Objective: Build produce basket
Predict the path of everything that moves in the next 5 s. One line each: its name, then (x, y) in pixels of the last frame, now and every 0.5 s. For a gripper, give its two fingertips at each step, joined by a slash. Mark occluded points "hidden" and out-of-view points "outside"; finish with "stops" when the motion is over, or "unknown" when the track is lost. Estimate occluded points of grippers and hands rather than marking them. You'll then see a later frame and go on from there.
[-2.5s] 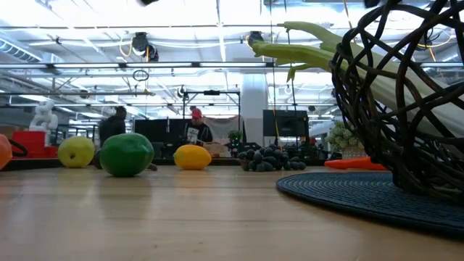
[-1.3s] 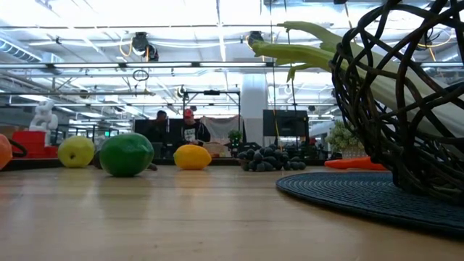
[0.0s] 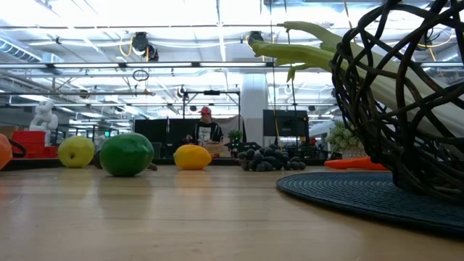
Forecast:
dark green vegetable: hidden hidden (404, 10) (423, 45) (437, 80) (451, 147) stops
robot's left gripper: outside outside outside outside outside outside (198, 0)/outside (199, 10)/(201, 3) (193, 16)/(194, 10) (198, 10)/(199, 4) (199, 9)/(200, 4)
robot's right gripper: outside outside outside (400, 48)/(387, 70) (415, 67)/(392, 94) outside/(371, 25) outside outside (345, 30)/(350, 33) (353, 96)/(354, 95) (366, 141)/(364, 138)

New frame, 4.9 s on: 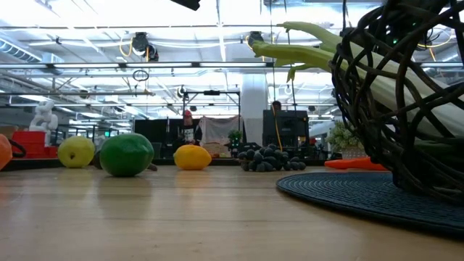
orange carrot: (364, 163) (364, 163) (365, 163) (387, 122) (408, 81) (424, 42) (422, 20) hidden hidden hidden hidden
robot's left gripper: (199, 9)/(200, 4) (199, 9)/(200, 3) (199, 9)/(200, 4) (199, 9)/(200, 3) (201, 6)/(202, 0) (201, 6)/(202, 0) (201, 7)/outside outside outside stops
robot's right gripper: (367, 139)/(365, 136) (368, 156)/(367, 152) (378, 171)/(376, 167) (368, 143)/(369, 142) (374, 88)/(378, 91) (428, 48)/(432, 58) outside outside outside outside outside

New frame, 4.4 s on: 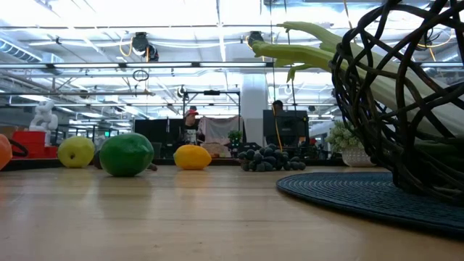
green lime: (127, 154) (127, 154) (127, 154) (127, 154) (127, 154) (127, 154) (127, 154) (129, 154) (139, 154) (171, 71) hidden
robot's left gripper: outside outside outside outside outside (157, 57)/(150, 59) (149, 98)/(124, 107) (138, 136)/(111, 150) (149, 143)/(133, 155) (176, 65)/(171, 53) outside

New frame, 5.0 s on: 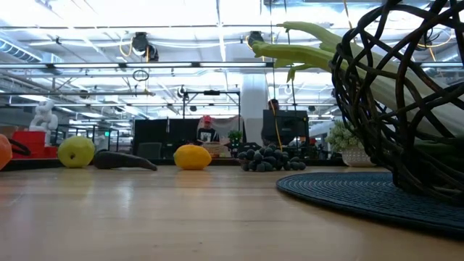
green lime: hidden hidden hidden hidden hidden hidden hidden (428, 0) (461, 132) (457, 127) (457, 127)
robot's left gripper: outside outside outside outside outside outside outside outside outside (178, 12)/outside (75, 73)/(69, 73)
robot's right gripper: outside outside outside outside outside outside outside/(428, 8) outside/(448, 44) outside outside outside/(398, 25)

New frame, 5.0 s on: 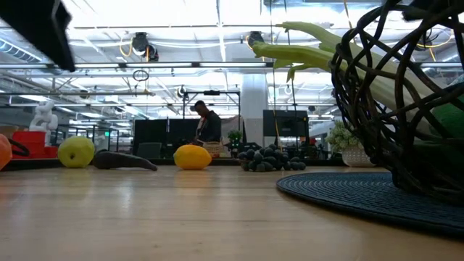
round orange fruit: (0, 152) (0, 152) (0, 152) (0, 152) (0, 152) (0, 151) (0, 150) (85, 100) (146, 121) (183, 149) (214, 150)
robot's left gripper: (75, 73)/(69, 73) (45, 89)/(16, 93) (15, 113)/outside (13, 122)/outside (15, 139)/outside (2, 142)/outside (6, 139)/outside (96, 85)/(82, 80) outside (148, 66)/(127, 47) (166, 126)/(133, 130)
robot's right gripper: outside/(398, 25) (407, 12)/(372, 38) outside/(373, 7) outside/(374, 2) outside outside outside outside outside outside outside

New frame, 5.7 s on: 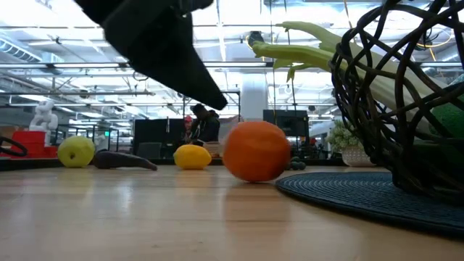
robot's left gripper: (218, 105)/(222, 107) (233, 116)/(238, 114) (244, 151)/(256, 165) (249, 28)/outside outside outside outside outside outside outside outside

